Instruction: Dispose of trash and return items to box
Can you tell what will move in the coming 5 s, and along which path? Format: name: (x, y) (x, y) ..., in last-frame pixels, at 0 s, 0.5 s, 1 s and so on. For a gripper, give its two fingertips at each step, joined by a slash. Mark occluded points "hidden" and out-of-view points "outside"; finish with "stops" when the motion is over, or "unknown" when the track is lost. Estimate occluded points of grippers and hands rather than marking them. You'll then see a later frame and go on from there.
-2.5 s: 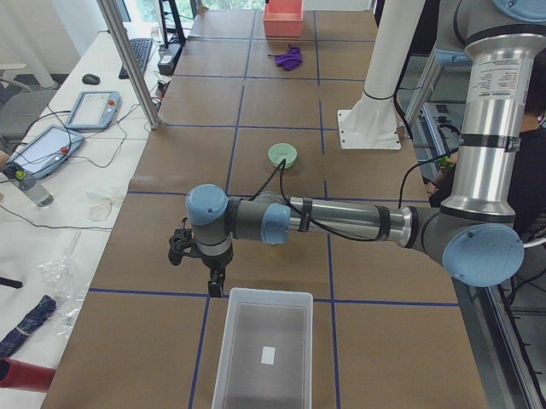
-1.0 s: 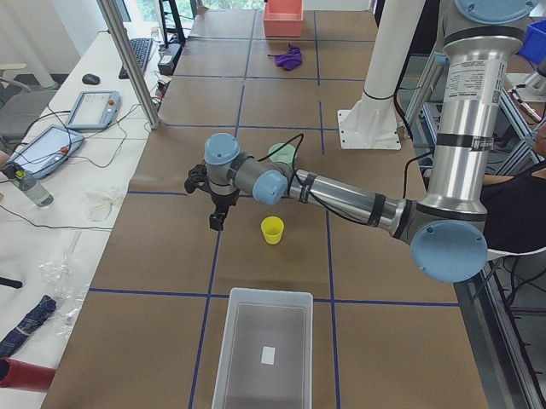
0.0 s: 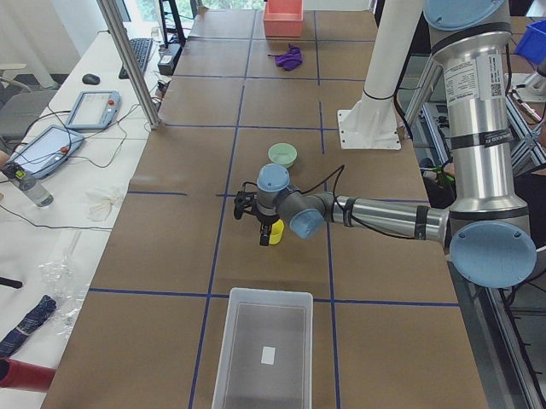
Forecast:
yellow cup: (272, 230) (272, 230) (272, 230) (272, 230) (272, 229) (271, 226) (265, 210) (256, 201) (250, 200) (246, 214) (243, 229)
robot's left gripper: (264, 243)/(267, 220) (267, 242)/(270, 220) (268, 245)/(271, 222) (269, 249)/(272, 227) (270, 248)/(272, 233) (270, 234)/(270, 233) (264, 218)/(264, 218) (257, 208)/(257, 207) (248, 206)/(248, 206) (243, 222)/(243, 221) (240, 237)/(241, 236)
robot's right gripper: outside (258, 1)/outside (260, 11)/(261, 5) (263, 21)/(262, 14) (266, 29)/(264, 22) (268, 34)/(266, 27) (270, 40)/(270, 32) (281, 46)/(280, 38) (290, 56)/(287, 47) (294, 59)/(290, 50) (294, 60)/(292, 55)

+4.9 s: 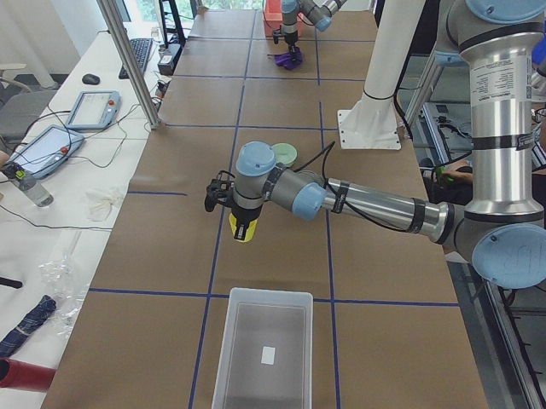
yellow cup: (243, 227) (241, 243) (243, 265) (254, 297) (263, 314) (270, 315) (273, 316) stops
purple cloth: (288, 58) (287, 53) (284, 45) (281, 29) (278, 20) (276, 8) (276, 4) stops
robot's left gripper: (241, 236)/(241, 235) (238, 250)/(238, 250) (238, 273)/(238, 272) (252, 306)/(252, 305) (264, 329)/(264, 328) (269, 326)/(269, 325) (273, 325)/(273, 324) (273, 327)/(274, 324) (268, 334)/(274, 310) (273, 324)/(281, 295) (253, 308)/(260, 278)
robot's right gripper: (294, 60)/(292, 54) (291, 55)/(291, 54) (287, 39)/(286, 38) (281, 23)/(281, 23) (277, 13)/(277, 13) (274, 2)/(274, 2) outside outside stops

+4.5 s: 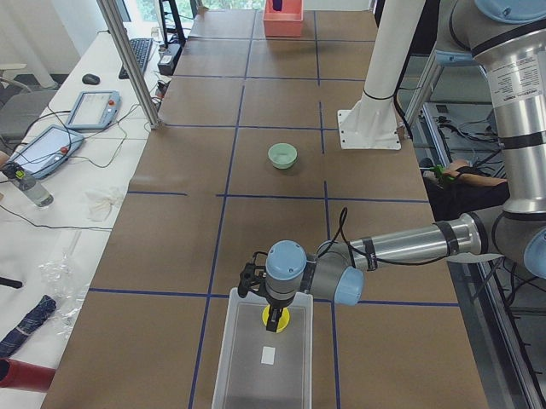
light green bowl: (282, 156) (282, 156) (282, 156) (282, 156) (282, 156) (282, 156) (282, 156) (282, 156) (282, 156) (281, 154) (274, 147)
purple cloth: (277, 2) (277, 1) (279, 2) (284, 9) (290, 15) stops
robot's left gripper: (273, 324)/(280, 295) (252, 307)/(259, 277) (215, 249)/(222, 221) (224, 197)/(228, 173) (253, 170)/(252, 147) (271, 154)/(267, 134) (282, 161)/(276, 144) (291, 169)/(284, 153) (290, 174)/(285, 162) (287, 167)/(287, 167) (281, 159)/(280, 158)

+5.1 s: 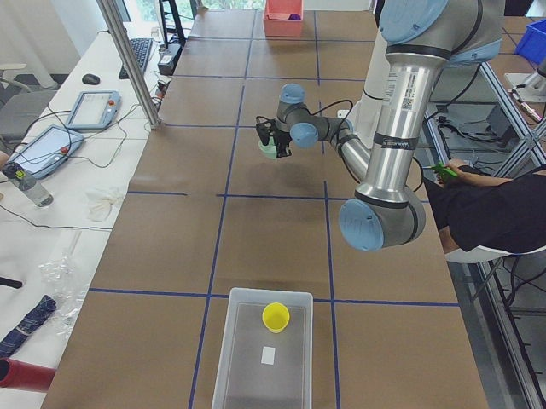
light green bowl: (273, 146) (257, 158) (241, 171) (230, 198) (237, 266) (244, 333) (256, 370) (262, 381) (264, 384) stops
robot's left gripper: (279, 158)/(278, 158) (262, 158)/(261, 157) (244, 172)/(244, 171) (223, 211)/(223, 211) (215, 292)/(215, 291) (243, 357)/(243, 356) (263, 392)/(263, 391) outside/(261, 387) (243, 387)/(233, 351) (210, 331)/(205, 297) (212, 291)/(213, 259)
robot's right gripper: outside outside (258, 1)/outside stops

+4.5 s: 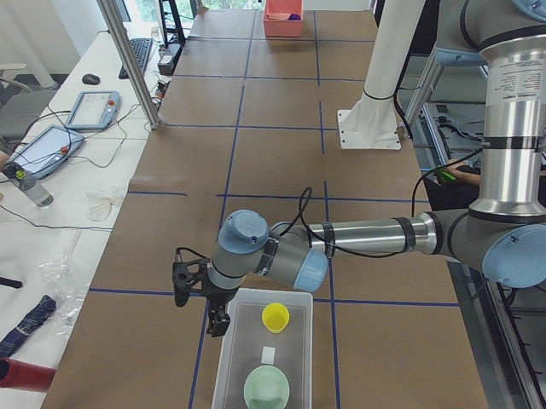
robot's left gripper: (210, 330)/(205, 295) (212, 289)/(213, 258) (225, 278)/(229, 249) (230, 290)/(238, 261) (225, 294)/(232, 263) stops

